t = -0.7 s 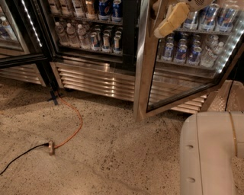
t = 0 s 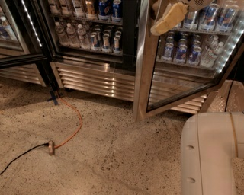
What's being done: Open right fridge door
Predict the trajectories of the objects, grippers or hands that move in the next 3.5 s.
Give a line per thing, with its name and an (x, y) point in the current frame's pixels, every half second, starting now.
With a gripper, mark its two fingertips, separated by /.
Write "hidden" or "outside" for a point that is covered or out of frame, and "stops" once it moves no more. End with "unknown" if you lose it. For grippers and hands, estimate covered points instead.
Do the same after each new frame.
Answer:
steel-framed glass fridge door: (185, 52) (185, 52) (185, 52) (187, 53) (190, 54) (191, 55) stops
right gripper: (154, 34)/(152, 30) (159, 23)/(155, 18) (175, 13)/(170, 8) (193, 10)/(188, 5) (203, 15)/(199, 10) outside outside outside

